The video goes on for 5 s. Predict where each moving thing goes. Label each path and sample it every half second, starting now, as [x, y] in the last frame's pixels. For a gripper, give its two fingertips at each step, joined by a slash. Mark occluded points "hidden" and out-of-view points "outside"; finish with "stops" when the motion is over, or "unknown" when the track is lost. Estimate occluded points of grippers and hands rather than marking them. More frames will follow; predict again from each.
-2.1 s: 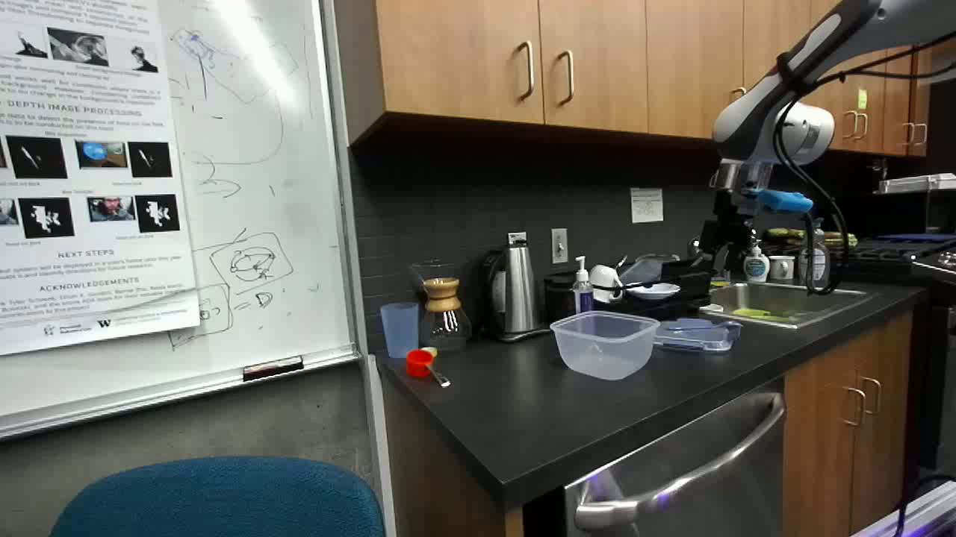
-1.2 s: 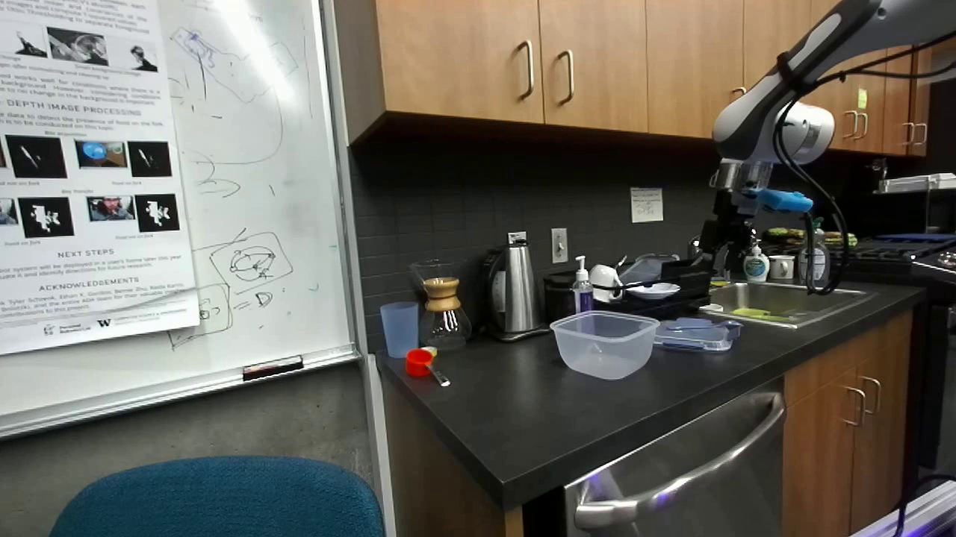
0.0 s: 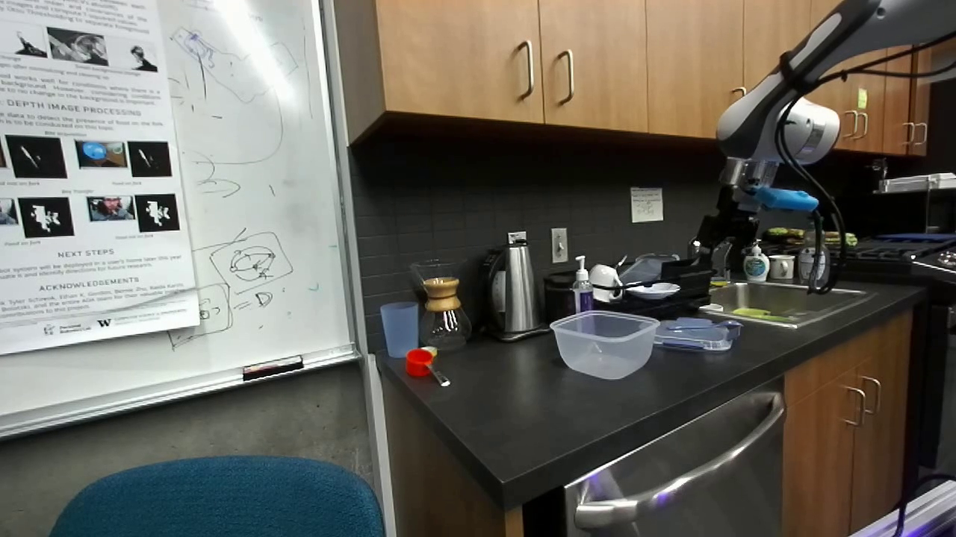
gripper: [729, 264]/[703, 265] [735, 261]/[703, 258] [741, 264]/[705, 260] [742, 260]/[706, 254] [732, 249]/[696, 244] stops

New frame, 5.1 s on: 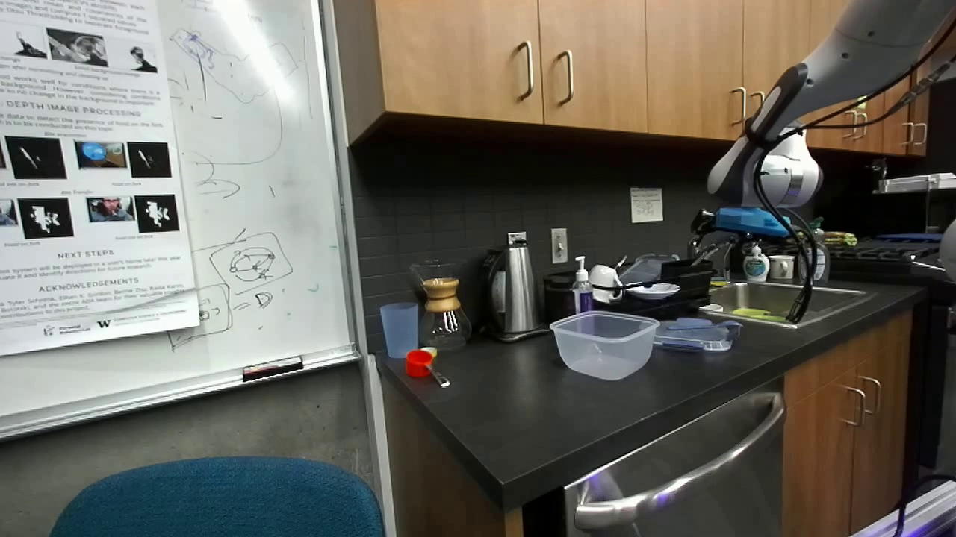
metal utensil: [699, 272] [699, 272] [699, 272] [699, 272] [699, 272] [696, 272] [695, 273] [698, 264] [705, 250] [710, 246] [714, 246]
gripper: [732, 250]/[697, 244] [735, 247]/[700, 240] [731, 248]/[697, 240] [718, 248]/[690, 242] [704, 248]/[694, 246] [700, 249]/[699, 249] [700, 249]/[700, 249] [701, 242]/[701, 242] [717, 225]/[716, 224] [728, 211]/[727, 210] [734, 211]/[733, 211]

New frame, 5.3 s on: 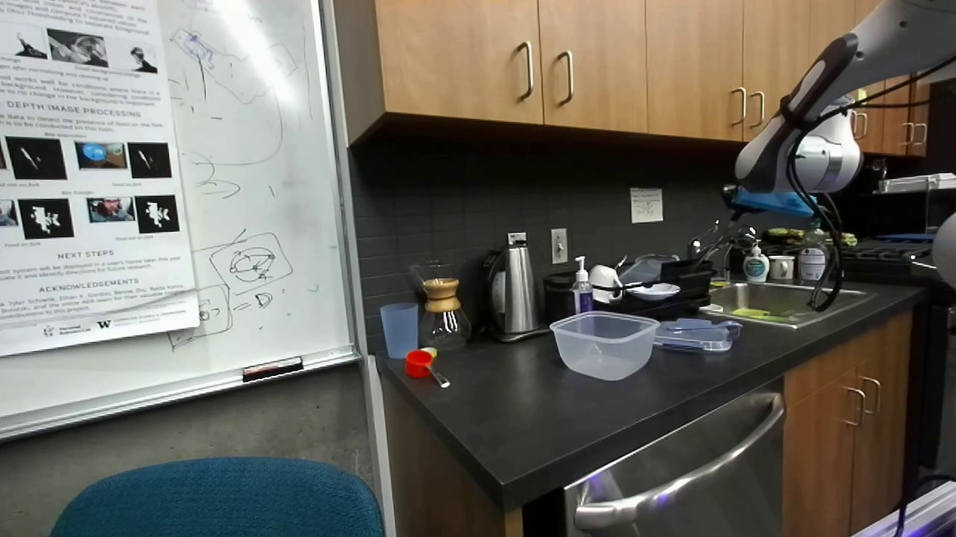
metal utensil: [717, 246] [704, 262] [683, 278] [665, 279] [646, 277] [633, 272] [631, 256] [629, 241] [627, 240] [626, 264] [624, 288]
gripper: [732, 219]/[731, 218] [715, 231]/[715, 231] [692, 239]/[692, 239] [668, 236]/[667, 236] [644, 233]/[643, 233] [631, 233]/[630, 234] [620, 239]/[620, 239] [628, 193]/[627, 193] [629, 197]/[628, 197] [622, 223]/[621, 224] [615, 244]/[614, 244]

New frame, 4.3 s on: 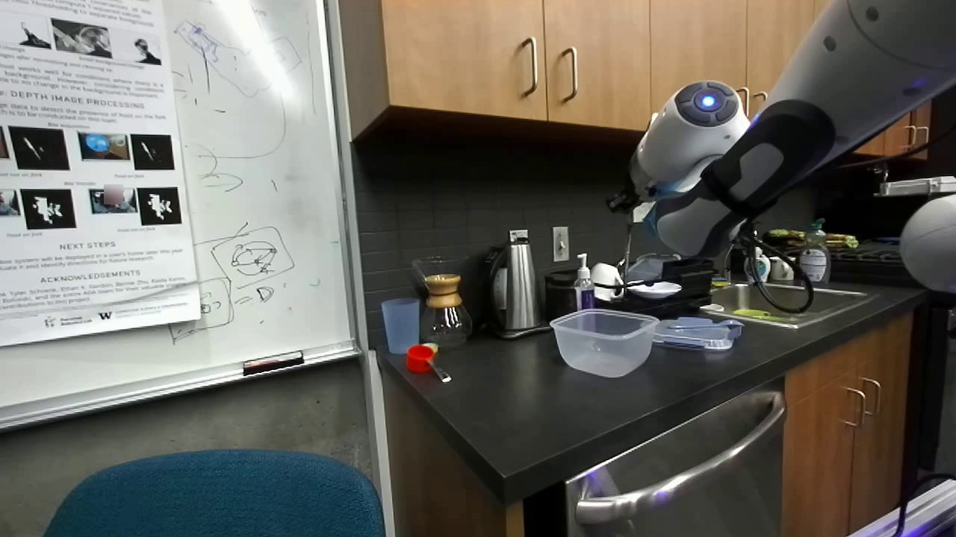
metal utensil: [627, 252] [625, 279] [623, 297] [640, 316] [659, 336] [669, 346] stops
gripper: [625, 210]/[625, 210] [618, 236]/[617, 236] [612, 251]/[611, 252] [608, 260]/[607, 261] [618, 249]/[601, 263] [635, 225]/[602, 247] [670, 190]/[633, 203] [741, 187]/[699, 190] [804, 200]/[758, 196] [791, 201]/[745, 194] [769, 202]/[728, 194]

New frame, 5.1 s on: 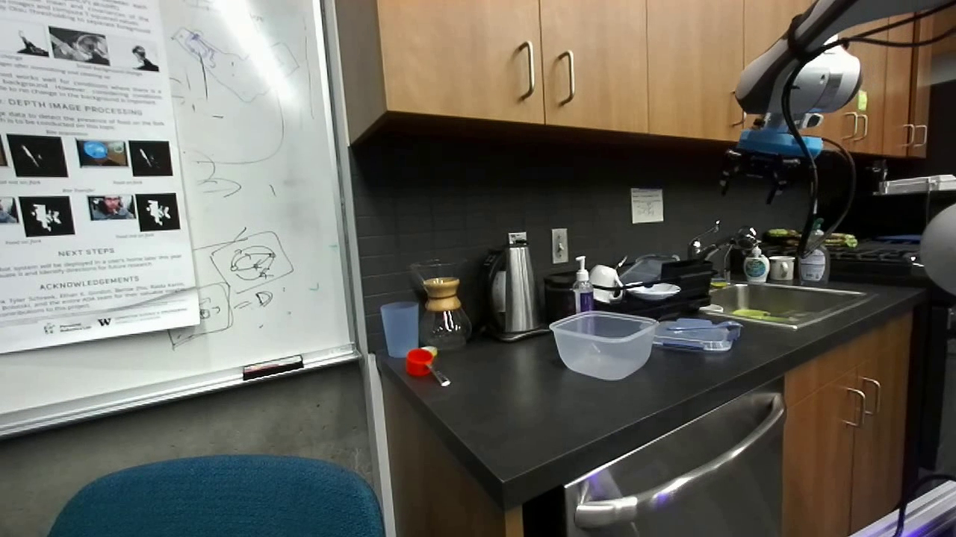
gripper: [765, 204]/[724, 196] [746, 217]/[708, 210] [743, 236]/[706, 229] [750, 244]/[713, 236] [733, 245]/[698, 239] [722, 248]/[688, 243] [723, 259]/[694, 255] [711, 261]/[703, 260] [703, 251]/[694, 251] [710, 239]/[682, 239] [719, 246]/[684, 246]

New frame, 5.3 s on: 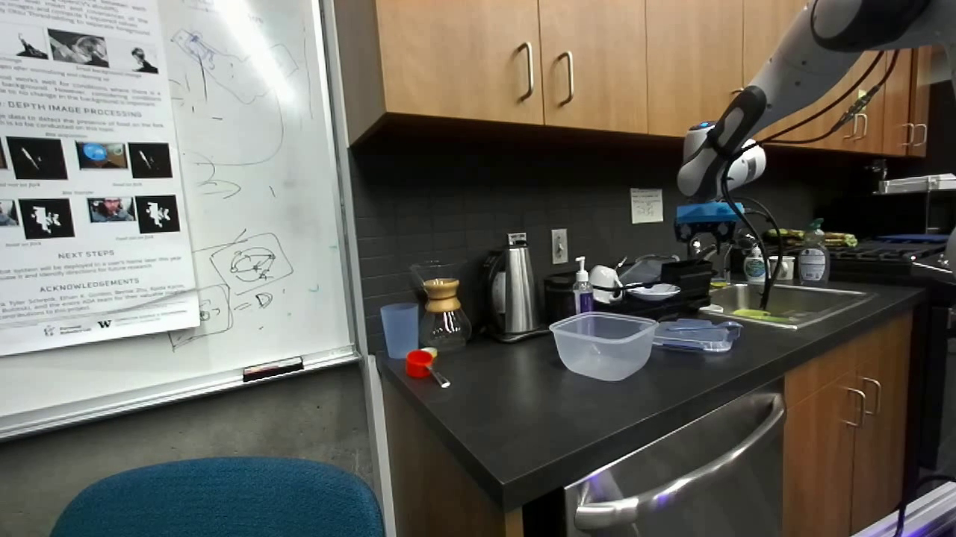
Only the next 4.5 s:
gripper: [717, 251]/[689, 251] [708, 255]/[701, 255] [706, 254]/[705, 254] [701, 239]/[700, 239] [707, 229]/[694, 229] [727, 239]/[695, 239] [728, 249]/[692, 247] [722, 257]/[689, 254] [713, 259]/[701, 258] [713, 255]/[702, 253]

